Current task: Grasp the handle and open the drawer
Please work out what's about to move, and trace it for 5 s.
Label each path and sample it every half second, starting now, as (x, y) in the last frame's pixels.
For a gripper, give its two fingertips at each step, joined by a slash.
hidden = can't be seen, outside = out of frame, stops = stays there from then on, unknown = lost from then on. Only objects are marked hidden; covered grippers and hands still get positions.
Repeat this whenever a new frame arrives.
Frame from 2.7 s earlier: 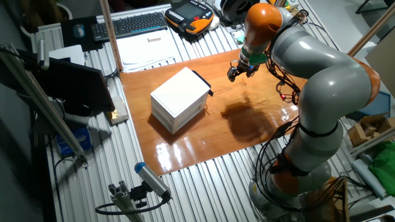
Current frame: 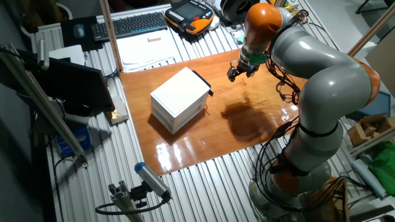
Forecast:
gripper: (230, 80)/(246, 76) (232, 80)/(243, 78) (235, 80)/(239, 79) (235, 79)/(235, 79) stops

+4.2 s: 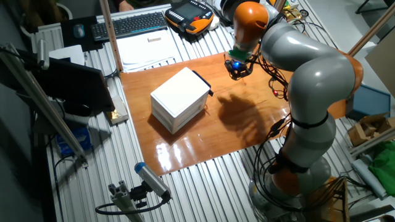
gripper: (233, 78)/(233, 78) (233, 78)/(233, 78) (232, 78)/(232, 78) (232, 78)/(232, 78) (232, 78)/(232, 78) (231, 77)/(231, 77) (225, 73)/(225, 73) (224, 73)/(224, 73) (220, 73)/(220, 73) (216, 72)/(216, 72) (213, 73)/(213, 73)

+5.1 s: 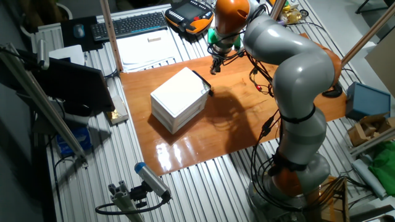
gripper: (212, 73)/(212, 73) (210, 74)/(210, 74) (207, 74)/(207, 74) (206, 75)/(206, 75) (204, 75)/(204, 75) stops

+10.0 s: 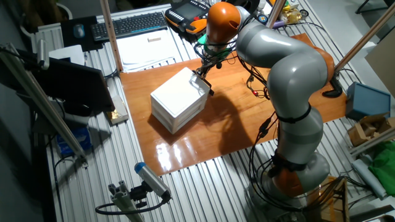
white drawer with black handle: (183, 96) (184, 96) (184, 95) (185, 95) (186, 94) (187, 93) (188, 92) (189, 91) (190, 90) stops
gripper: (201, 77)/(201, 78) (202, 77)/(201, 77) (202, 77)/(202, 77) (203, 76)/(202, 77) (204, 76)/(203, 76) (205, 75)/(204, 75) (206, 74)/(206, 74) (207, 73)/(207, 73) (208, 72)/(208, 72) stops

